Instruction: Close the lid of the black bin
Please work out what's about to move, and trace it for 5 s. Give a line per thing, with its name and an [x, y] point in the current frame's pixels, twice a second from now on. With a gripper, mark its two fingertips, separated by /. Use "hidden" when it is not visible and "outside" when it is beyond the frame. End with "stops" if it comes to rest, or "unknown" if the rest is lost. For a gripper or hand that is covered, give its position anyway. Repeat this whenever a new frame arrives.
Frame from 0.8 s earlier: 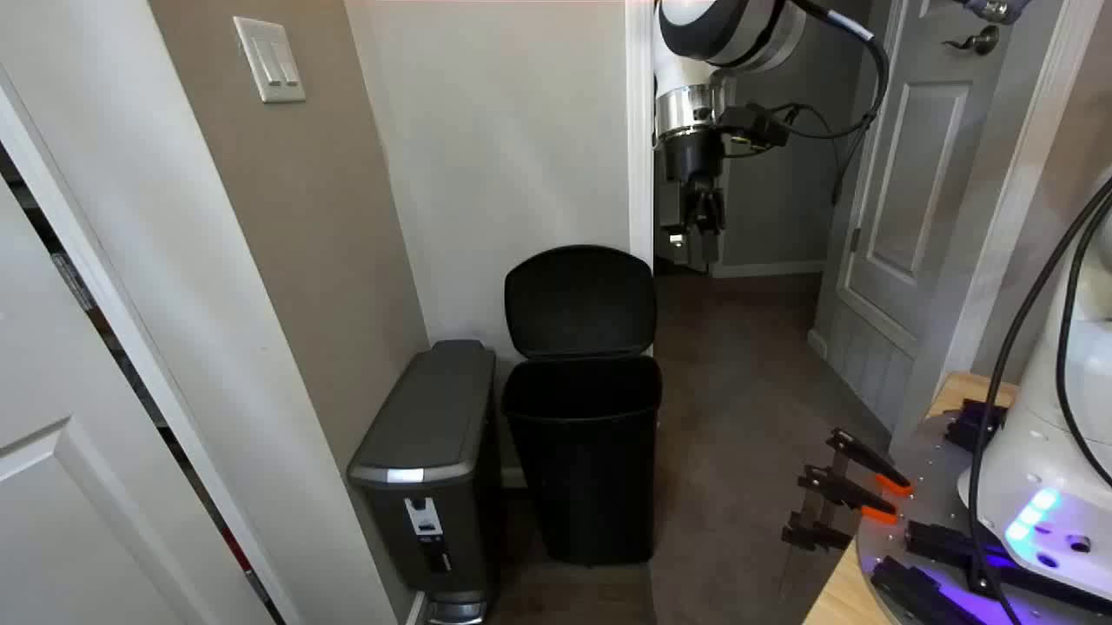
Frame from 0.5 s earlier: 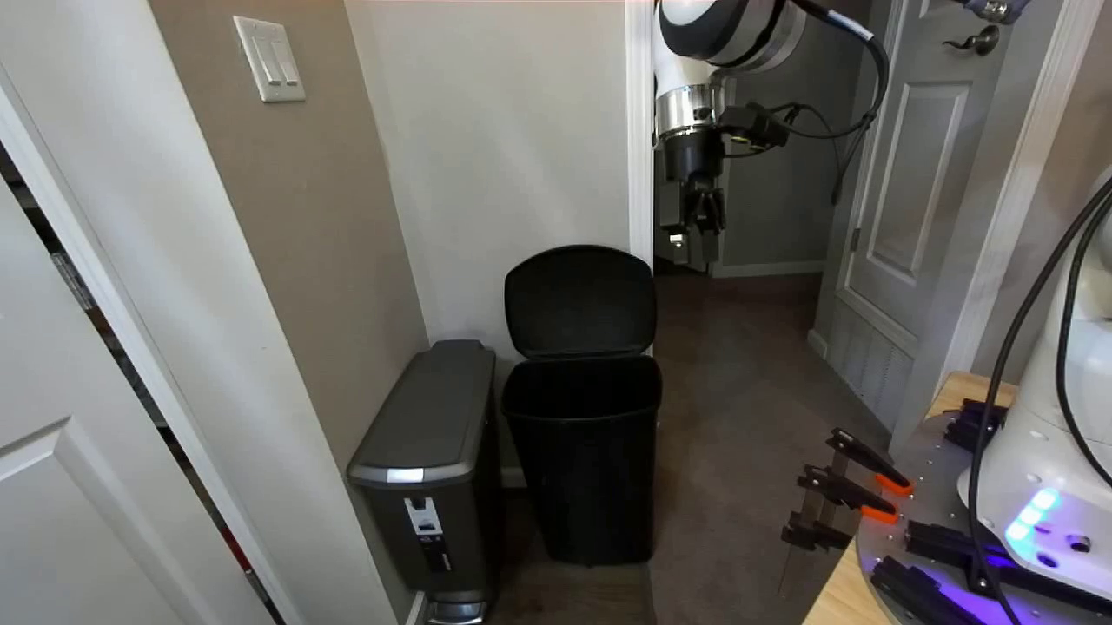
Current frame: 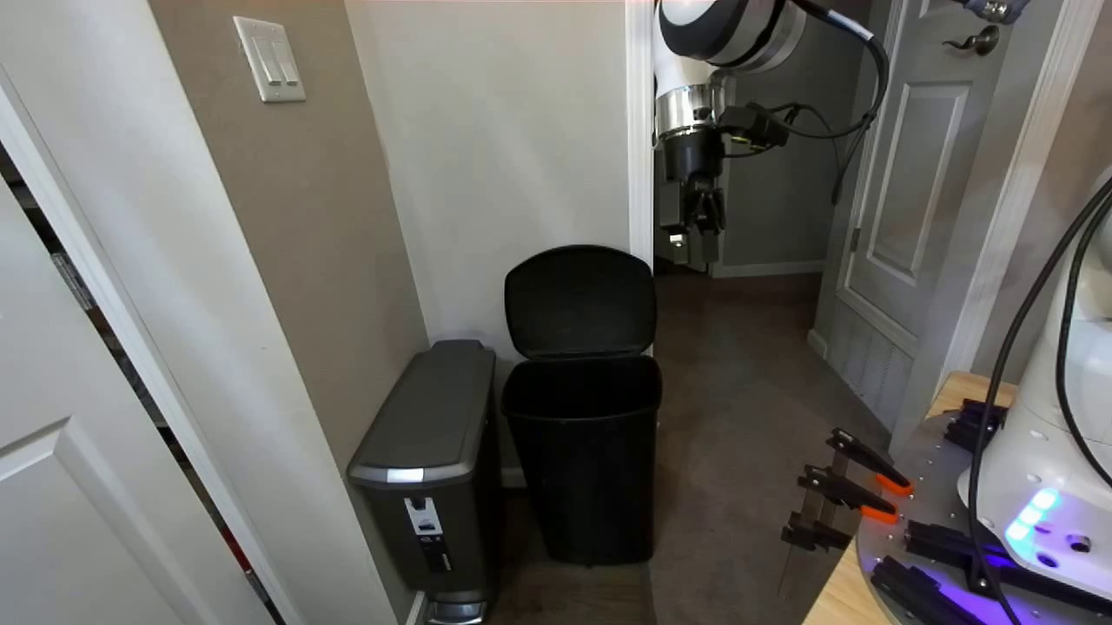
gripper: [711, 262]/[684, 265] [711, 262]/[684, 265] [695, 253]/[667, 255] [649, 239]/[624, 240] [621, 229]/[595, 229] [618, 230]/[592, 230] [614, 229]/[589, 229] [609, 227]/[588, 229] [603, 235]/[586, 243] stops

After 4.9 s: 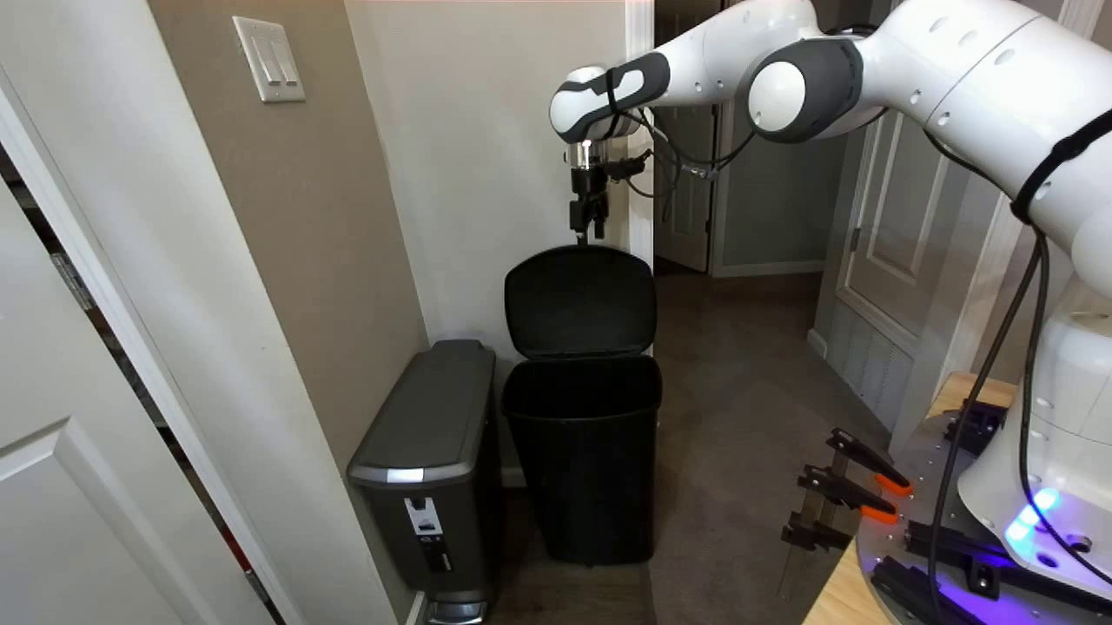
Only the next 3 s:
gripper: [600, 239]/[584, 249] [603, 245]/[586, 255] [602, 245]/[584, 257] [599, 244]/[583, 259] [598, 248]/[584, 264] [594, 255]/[579, 268] [579, 266]/[564, 268]

